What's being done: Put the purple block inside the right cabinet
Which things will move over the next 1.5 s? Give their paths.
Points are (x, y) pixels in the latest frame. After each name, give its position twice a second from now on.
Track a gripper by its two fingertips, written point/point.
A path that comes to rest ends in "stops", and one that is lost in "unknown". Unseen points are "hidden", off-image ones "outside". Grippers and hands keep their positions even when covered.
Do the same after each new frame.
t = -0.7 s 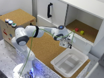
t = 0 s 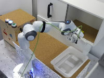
gripper: (80, 36)/(78, 35) (82, 34)/(80, 33) (85, 34)/(83, 33) (86, 35)/(84, 34)

